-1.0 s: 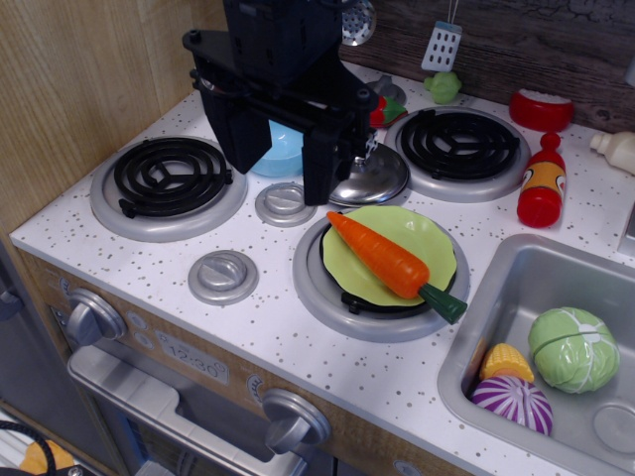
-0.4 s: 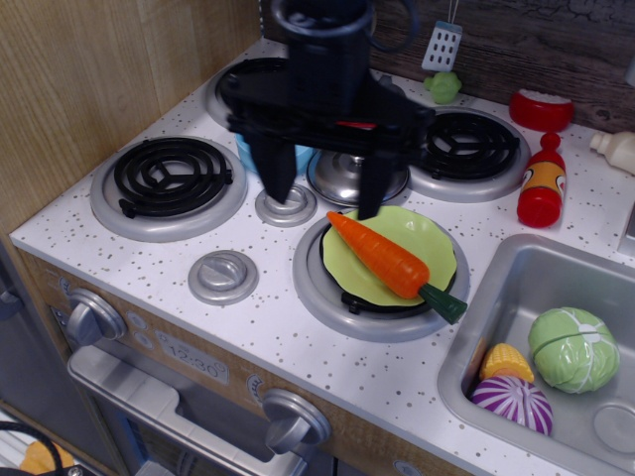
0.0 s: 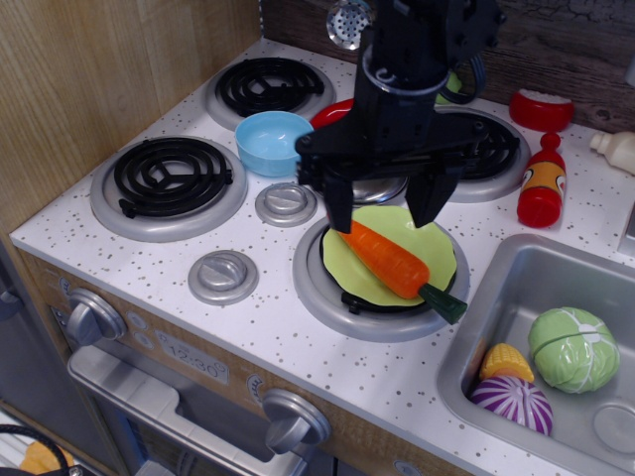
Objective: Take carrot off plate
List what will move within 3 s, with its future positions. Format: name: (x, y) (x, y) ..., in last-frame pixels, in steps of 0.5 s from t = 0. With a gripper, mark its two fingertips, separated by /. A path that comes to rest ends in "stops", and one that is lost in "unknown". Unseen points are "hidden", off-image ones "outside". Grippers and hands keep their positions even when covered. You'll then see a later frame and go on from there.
orange toy carrot: (395, 266) (395, 266) (395, 266) (392, 268) (389, 271) (313, 218) (283, 227)
black robot gripper: (341, 232)/(420, 226) (359, 251)/(429, 236) (365, 273)/(426, 249) (359, 288)/(414, 263) (359, 288)/(406, 264) (277, 225)/(333, 213) (238, 215)/(301, 205)

